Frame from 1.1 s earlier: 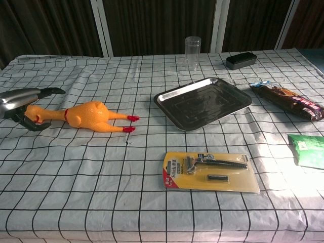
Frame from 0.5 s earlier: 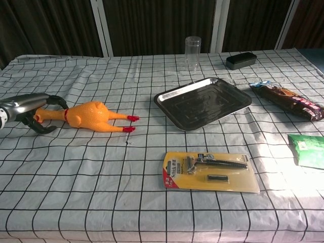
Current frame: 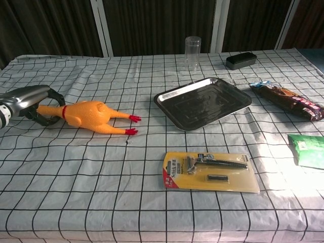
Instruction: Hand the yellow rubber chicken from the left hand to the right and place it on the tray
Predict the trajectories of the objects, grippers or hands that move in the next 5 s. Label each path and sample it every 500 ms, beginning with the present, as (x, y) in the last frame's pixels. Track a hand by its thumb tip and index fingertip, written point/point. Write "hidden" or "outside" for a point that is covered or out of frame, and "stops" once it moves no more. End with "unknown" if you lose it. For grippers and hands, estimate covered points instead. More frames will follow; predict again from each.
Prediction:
yellow rubber chicken: (84, 116) (89, 99) (97, 93) (109, 97) (118, 101) (123, 104) (125, 105) (125, 106) (127, 105) (130, 105) (133, 106)
left robot hand: (59, 118)/(63, 105) (62, 108)/(65, 91) (71, 109)/(74, 89) (82, 113)/(85, 93) (86, 114)/(91, 95) (88, 117)/(94, 97) (88, 117)/(93, 98) (87, 118)/(93, 100) stops
right robot hand: outside outside (253, 78)/(231, 21) (159, 101)/(143, 50) (123, 114)/(112, 72) (129, 113)/(122, 83) (135, 114)/(125, 82) (134, 123)/(120, 78) (126, 123)/(115, 77) (124, 113)/(121, 85) (132, 116)/(127, 84)

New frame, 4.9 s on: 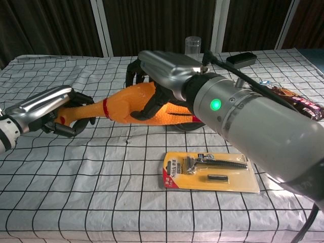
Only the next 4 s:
yellow rubber chicken: (134, 106) (129, 103) (127, 101) (143, 91) (184, 78) (202, 85) (200, 89) (201, 86) (201, 86)
left robot hand: (89, 118)/(94, 102) (86, 118)/(91, 101) (84, 115)/(89, 98) (67, 106)/(73, 83) (34, 94)/(40, 56) (19, 94)/(26, 50) (18, 99)/(26, 57) (9, 102)/(19, 59) outside
right robot hand: (131, 114)/(127, 87) (140, 124)/(125, 72) (133, 116)/(126, 82) (148, 101)/(145, 70) (193, 86)/(192, 56) (214, 93)/(213, 67) (221, 98)/(214, 64) (226, 94)/(218, 54) outside

